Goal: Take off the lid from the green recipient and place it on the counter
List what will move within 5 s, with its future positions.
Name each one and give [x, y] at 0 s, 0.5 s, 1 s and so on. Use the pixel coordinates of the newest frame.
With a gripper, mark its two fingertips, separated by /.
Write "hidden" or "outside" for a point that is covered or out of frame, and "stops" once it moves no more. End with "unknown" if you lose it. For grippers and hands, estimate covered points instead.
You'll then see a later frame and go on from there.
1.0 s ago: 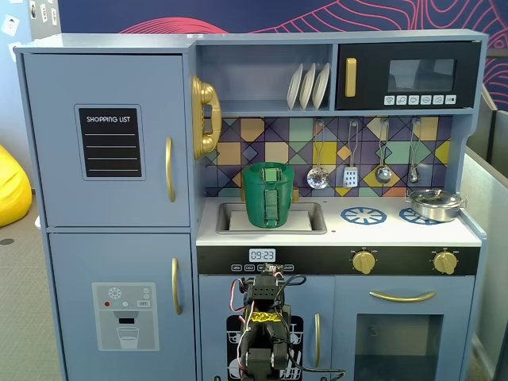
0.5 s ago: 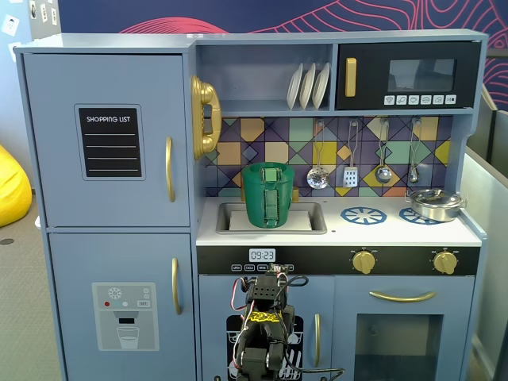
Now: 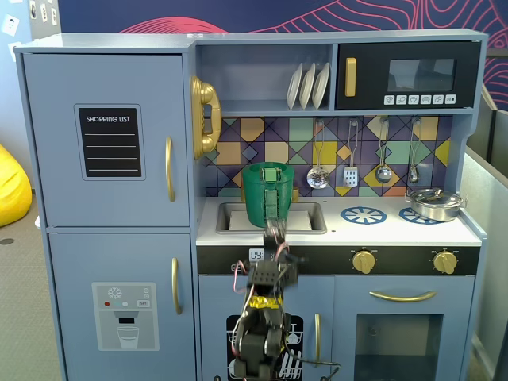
green plastic lid: [268, 172] [268, 172] [268, 172] [268, 172] [268, 172] [269, 172] [275, 165] [285, 154] [329, 175] [355, 194] [356, 210]
black robot gripper: [271, 253]/[278, 253] [259, 206]/[279, 208] [248, 187]/[279, 190] [248, 177]/[279, 180] [249, 173]/[278, 176] [258, 174]/[278, 175] [268, 168]/[283, 169] [275, 159]/[291, 160] [316, 179]/[331, 180] [341, 197]/[356, 199] [341, 211]/[356, 213]

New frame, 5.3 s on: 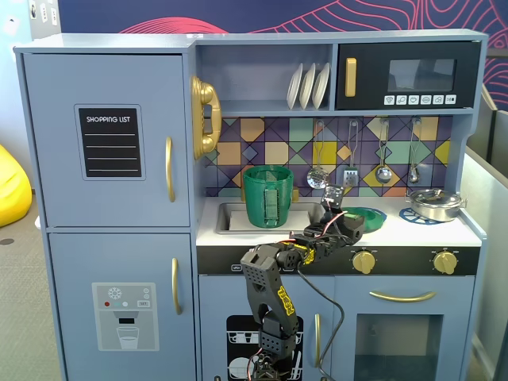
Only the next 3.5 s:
black robot gripper: [341, 219]/[356, 221] [329, 209]/[349, 212] [300, 209]/[312, 210] [274, 238]/[281, 238] [265, 275]/[271, 275] [265, 279]/[271, 279] stops

